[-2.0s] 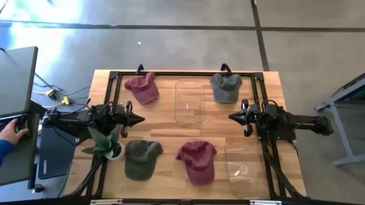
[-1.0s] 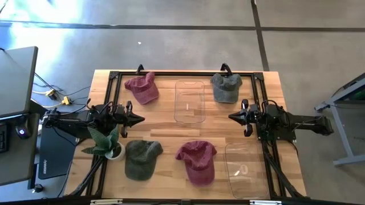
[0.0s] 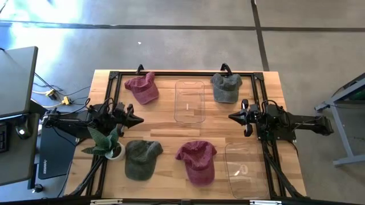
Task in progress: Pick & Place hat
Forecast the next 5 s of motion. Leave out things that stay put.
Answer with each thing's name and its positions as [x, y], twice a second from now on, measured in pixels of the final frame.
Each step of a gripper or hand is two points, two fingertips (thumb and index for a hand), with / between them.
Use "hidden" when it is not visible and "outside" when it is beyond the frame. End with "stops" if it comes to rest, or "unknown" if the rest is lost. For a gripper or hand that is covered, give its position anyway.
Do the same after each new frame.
dark gray baseball cap: [142, 159] [142, 159] [142, 159] [142, 159] [142, 158] [145, 157] [146, 116] [151, 117] [151, 133] stops
robot's left gripper: [144, 121]/[144, 121] [151, 109]/[151, 109] [146, 131]/[147, 133] [142, 135]/[145, 141] [136, 141]/[138, 145] [139, 141]/[139, 141] [144, 105]/[144, 105] [148, 133]/[148, 133] [142, 147]/[140, 152] [151, 153]/[148, 160] [153, 149]/[152, 156]

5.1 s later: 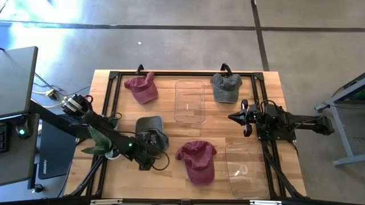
dark gray baseball cap: [151, 135] [151, 135] [153, 139] [156, 144] [180, 147] [189, 103] [189, 91] [190, 90] stops
human hand: outside outside outside outside outside outside outside [162, 203]/[156, 199] [176, 192]/[173, 185] outside [159, 203]/[161, 197]
robot's left gripper: [153, 147]/[153, 155] [153, 149]/[153, 156] [154, 151]/[154, 153] [156, 155]/[156, 155] [169, 135]/[169, 136] [189, 102]/[189, 102] [187, 90]/[187, 90] [189, 83]/[188, 84] [190, 66]/[189, 72] [177, 75]/[177, 81] [176, 85]/[176, 85]

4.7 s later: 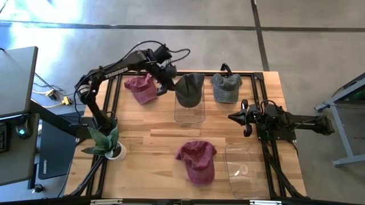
robot's left gripper: [174, 88]/[174, 91] [178, 78]/[178, 78] [175, 87]/[175, 87] [160, 104]/[160, 104] [178, 116]/[178, 116] [166, 129]/[166, 129] [160, 139]/[160, 139] [159, 130]/[159, 130] [169, 135]/[169, 135] [156, 138]/[156, 138] [146, 136]/[146, 136]
robot's right gripper: [228, 117]/[228, 117] [228, 117]/[228, 117] [228, 117]/[228, 117] [228, 117]/[228, 117] [228, 117]/[228, 117] [228, 117]/[228, 117] [238, 99]/[238, 99] [244, 94]/[244, 94] [199, 121]/[199, 121] [195, 158]/[194, 152] [197, 154]/[194, 144]

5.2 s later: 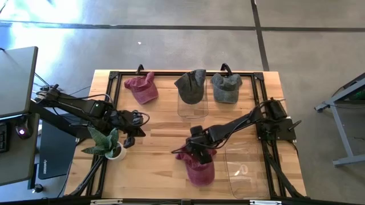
maroon baseball cap: [198, 162] [194, 163] [183, 147] [178, 147] [174, 152] [172, 155] [172, 155] [173, 155] [174, 156] [177, 152] [179, 147]
robot's left gripper: [145, 136]/[145, 136] [146, 134]/[146, 134] [144, 133]/[144, 133] [139, 136]/[139, 136] [135, 135]/[135, 135] [134, 134]/[134, 134] [135, 131]/[135, 131] stops
robot's right gripper: [195, 153]/[193, 145] [195, 150]/[194, 148] [185, 147]/[185, 146] [178, 141]/[178, 140] [175, 162]/[175, 160] [174, 173]/[174, 165] [174, 160]/[175, 156] [179, 165]/[180, 162] [180, 159]/[180, 159] [190, 144]/[190, 144] [186, 142]/[192, 138]

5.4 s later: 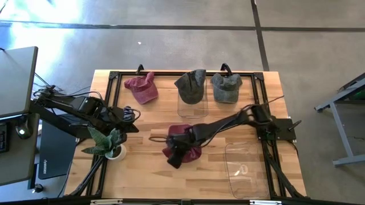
maroon baseball cap: [181, 144] [181, 144] [180, 143] [178, 142] [177, 142] [175, 141] stops
robot's left gripper: [138, 131]/[138, 131] [138, 133]/[138, 133] [139, 133]/[139, 133] [143, 135]/[143, 135] [148, 143]/[148, 143] [154, 143]/[155, 145] [166, 142]/[169, 145] [160, 147]/[163, 150] [173, 145]/[175, 146] stops
robot's right gripper: [173, 158]/[173, 157] [171, 150]/[171, 149] [176, 149]/[176, 149] [184, 150]/[185, 150] [176, 151]/[176, 151] [193, 146]/[195, 143] [192, 149]/[198, 143] [193, 144]/[193, 144] [189, 143]/[190, 142] [189, 144]/[192, 137] [186, 144]/[187, 139]

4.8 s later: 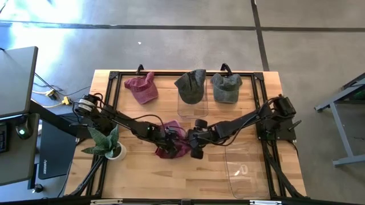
robot's left gripper: [174, 147]/[175, 149] [175, 144]/[176, 146] [175, 148]/[176, 150] [179, 141]/[181, 143] [183, 145]/[184, 147] [175, 145]/[176, 147] [161, 151]/[161, 154] [157, 156]/[158, 158] [149, 150]/[150, 153] [144, 153]/[144, 156] [143, 151]/[143, 154]
robot's right gripper: [188, 144]/[189, 137] [186, 135]/[186, 134] [189, 131]/[189, 130] [189, 132]/[189, 132] [188, 135]/[188, 135] [189, 134]/[189, 134] [187, 135]/[190, 129] [196, 165]/[191, 157] [192, 158]/[188, 152] [188, 150]/[186, 146] [183, 147]/[183, 146]

